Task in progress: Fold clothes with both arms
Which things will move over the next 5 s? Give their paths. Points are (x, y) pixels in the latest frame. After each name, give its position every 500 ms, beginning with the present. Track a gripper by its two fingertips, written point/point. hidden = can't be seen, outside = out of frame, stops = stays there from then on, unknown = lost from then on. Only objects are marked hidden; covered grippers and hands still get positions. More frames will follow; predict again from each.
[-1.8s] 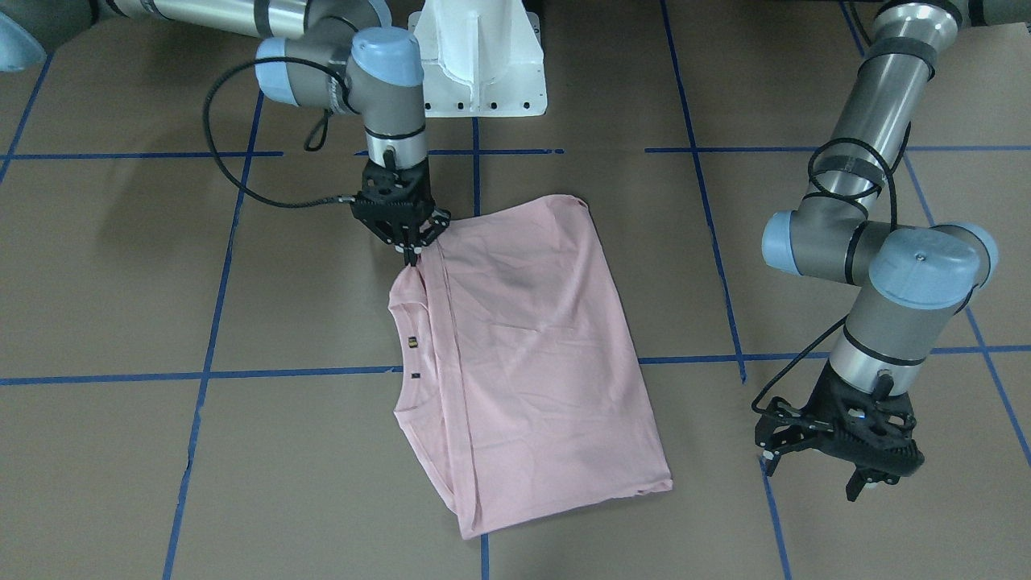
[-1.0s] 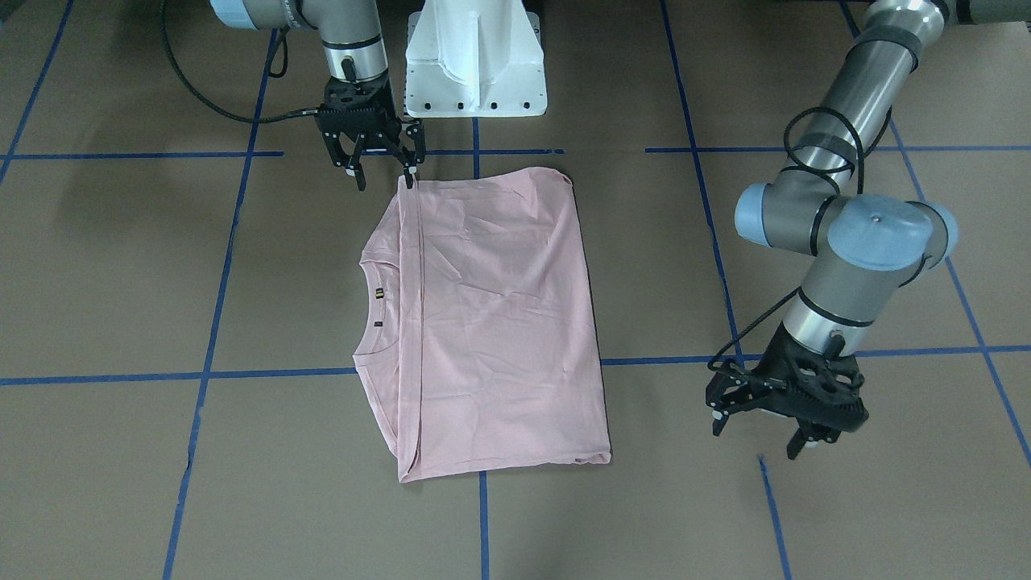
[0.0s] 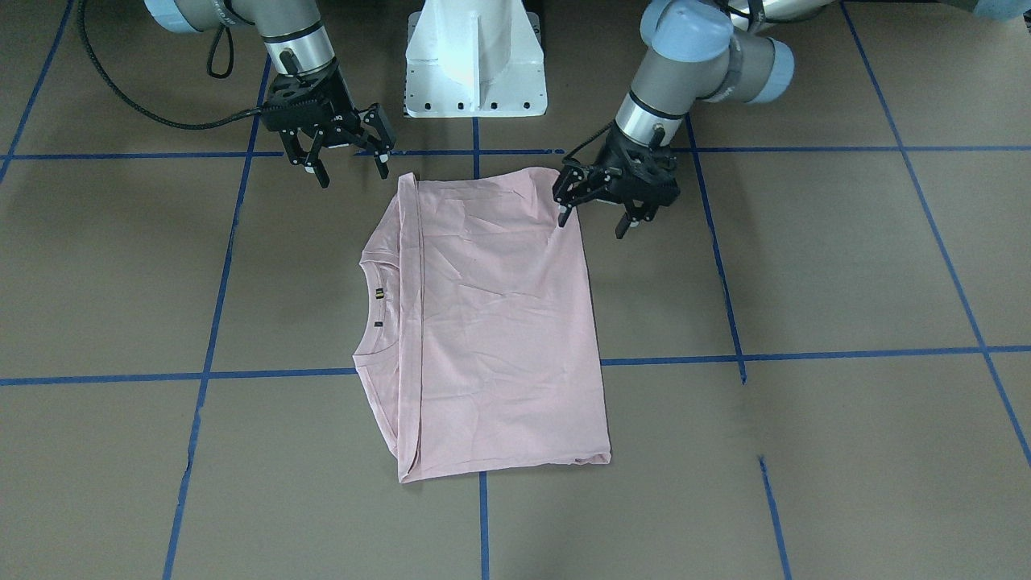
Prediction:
robot's left gripper: (596, 208)/(546, 200) (580, 187)/(539, 184) (576, 188)/(542, 186) (559, 190)/(555, 189) (560, 190)/(560, 190) stops
robot's right gripper: (383, 178)/(329, 187) (383, 179)/(328, 188) (383, 179)/(328, 188) (383, 180)/(328, 188) (383, 180)/(329, 188) (384, 180)/(330, 189) (402, 199)/(351, 201) (419, 210)/(381, 207) (421, 207)/(389, 204) stops

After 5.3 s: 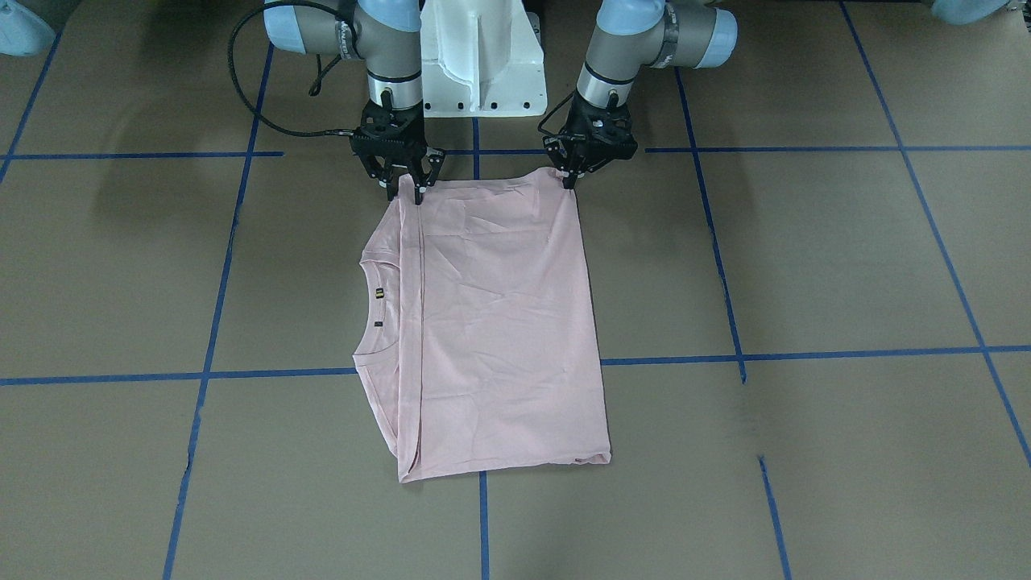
pink T-shirt: (488, 325) (488, 325) (488, 325) (488, 286) (488, 239) (488, 201) (490, 236) (492, 256) stops
robot's left gripper: (567, 188)/(566, 188) (566, 188)/(566, 188) (566, 188)/(566, 188) (563, 178)/(562, 178) (570, 90)/(570, 90) (578, 71)/(578, 71) (578, 159)/(577, 159) (593, 222)/(593, 221) (626, 308)/(610, 306) (675, 325)/(615, 310) (738, 298)/(671, 278)
robot's right gripper: (419, 201)/(394, 198) (415, 202)/(395, 199) (407, 201)/(405, 201) (402, 178)/(400, 178) (385, 124)/(383, 124) (388, 104)/(386, 104) (400, 153)/(399, 152) (423, 238)/(421, 238) (438, 311)/(422, 309) (440, 337)/(379, 333) (336, 339)/(261, 341)

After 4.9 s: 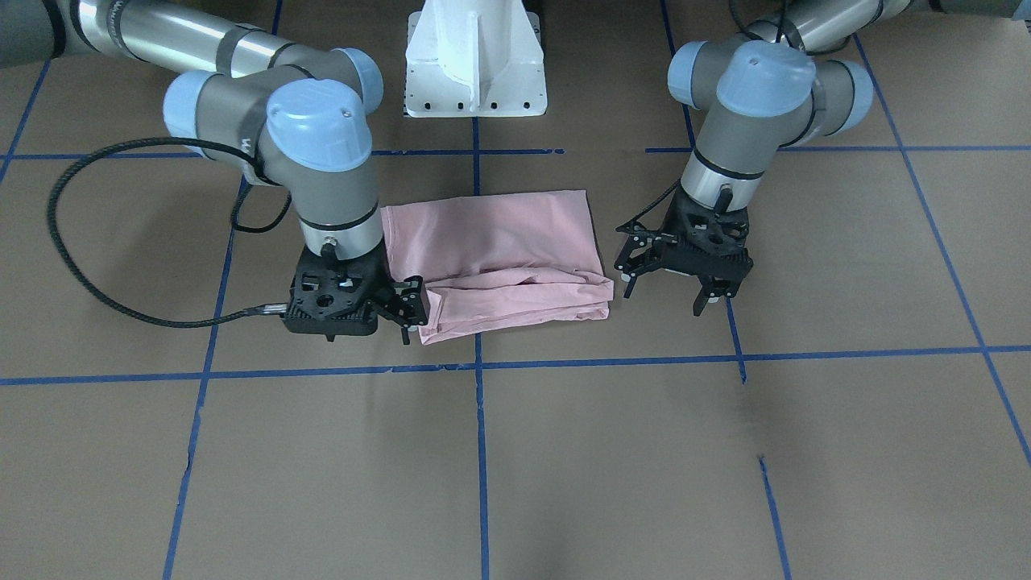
robot's left gripper: (711, 306)/(645, 287) (921, 284)/(838, 259) outside outside outside stops
robot's right gripper: (379, 339)/(308, 338) (103, 342)/(8, 352) outside outside outside outside outside outside outside stops

